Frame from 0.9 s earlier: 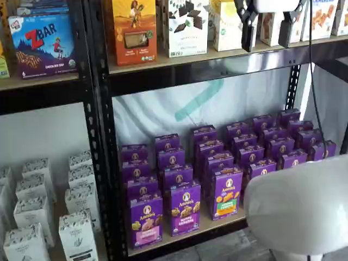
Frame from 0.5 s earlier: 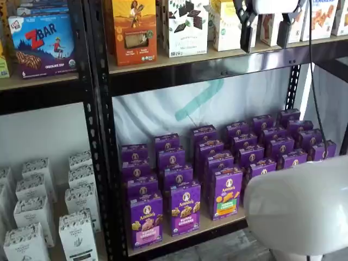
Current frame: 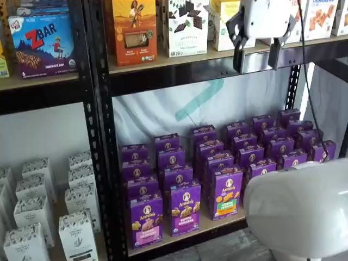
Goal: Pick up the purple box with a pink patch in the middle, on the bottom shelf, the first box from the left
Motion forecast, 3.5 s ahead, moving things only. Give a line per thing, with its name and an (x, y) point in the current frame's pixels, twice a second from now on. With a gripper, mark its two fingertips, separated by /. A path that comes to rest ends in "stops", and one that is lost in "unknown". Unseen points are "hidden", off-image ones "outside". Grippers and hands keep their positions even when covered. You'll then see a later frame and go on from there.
white robot gripper with black fingers: (239, 72)/(273, 69) (226, 106)/(259, 101) (215, 136)/(246, 130) (205, 163)/(235, 156) (196, 186)/(224, 179) (187, 200)/(214, 193) (175, 206)/(203, 199) (168, 207)/(196, 200)

